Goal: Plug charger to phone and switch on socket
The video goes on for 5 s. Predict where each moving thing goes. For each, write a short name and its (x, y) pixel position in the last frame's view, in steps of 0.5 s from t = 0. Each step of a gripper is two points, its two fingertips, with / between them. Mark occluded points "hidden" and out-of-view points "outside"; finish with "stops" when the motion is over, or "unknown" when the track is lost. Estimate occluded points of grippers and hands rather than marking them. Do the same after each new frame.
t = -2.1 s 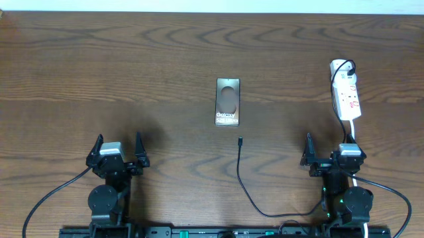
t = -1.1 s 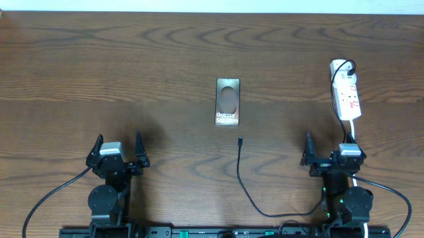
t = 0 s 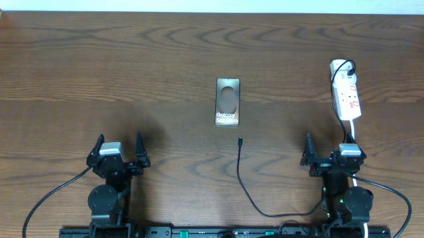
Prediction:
robot's left gripper: (101, 138)/(136, 136) (133, 132)/(156, 139) (111, 107)/(142, 119) (127, 71)/(160, 67) (170, 81)/(205, 83) (199, 73)/(231, 74) (203, 87)/(232, 84) (216, 97)/(243, 99) stops

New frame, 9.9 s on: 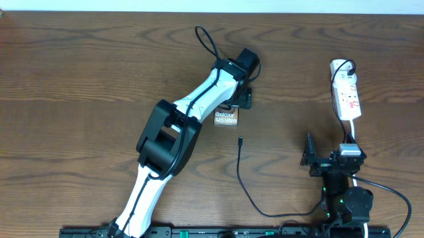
Galaxy smartphone: (227, 102) (227, 102) (225, 102) (228, 100) (234, 78) (230, 69) (226, 65) stops
robot's left gripper: (218, 102)/(244, 105) (221, 102)/(241, 104) (219, 103)/(240, 105) (222, 104)/(243, 104) (229, 84)/(248, 73) (228, 78)/(238, 55) (224, 76)/(231, 50) stops

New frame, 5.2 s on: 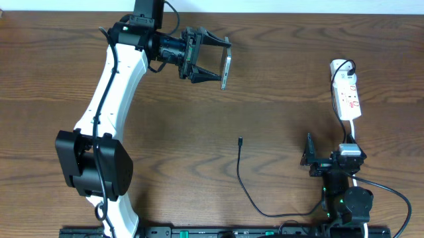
Galaxy smartphone: (226, 63) (226, 63) (226, 63) (226, 63) (226, 63) (226, 62) (226, 62) (219, 64) (211, 68) (216, 71) (223, 70)
robot's left gripper: (224, 74)/(232, 48) (224, 74)/(232, 48) (224, 74)/(232, 48) (224, 74)/(232, 48) (224, 73)/(232, 47) (224, 72)/(232, 47) (224, 72)/(232, 47) (218, 70)/(228, 49) (201, 75)/(216, 57) (215, 78)/(226, 58) (220, 79)/(229, 56)

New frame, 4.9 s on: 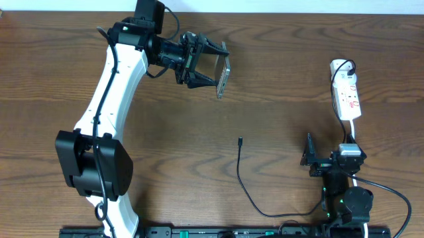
robot's right gripper: (309, 135)/(346, 135) (308, 135)/(345, 134) (288, 141)/(310, 133) (297, 147)/(314, 132) (283, 140)/(301, 124) (272, 141)/(302, 135) (215, 107)/(253, 101) (211, 77)/(240, 81) (217, 75)/(235, 78) (223, 72)/(236, 75) (222, 73)/(230, 75)

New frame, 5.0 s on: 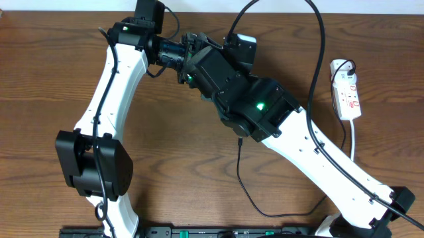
Galaxy smartphone: hidden hidden hidden hidden hidden hidden hidden (245, 56) (243, 52) (236, 51) (227, 54)
robot's left gripper: (222, 80)/(231, 54) (223, 80)/(231, 54) (222, 80)/(231, 54) (223, 76)/(232, 51) (225, 70)/(234, 46) (205, 52)/(211, 28) (202, 64)/(208, 38) (209, 64)/(212, 37) stops
robot's right gripper: (222, 73)/(230, 75) (224, 73)/(228, 74) (226, 74)/(226, 74) (225, 71)/(225, 71) (229, 68)/(229, 68) (247, 66)/(247, 66) (263, 66)/(263, 66) (241, 57)/(241, 57) (238, 53)/(238, 53) (228, 58)/(228, 58) (221, 63)/(221, 63)

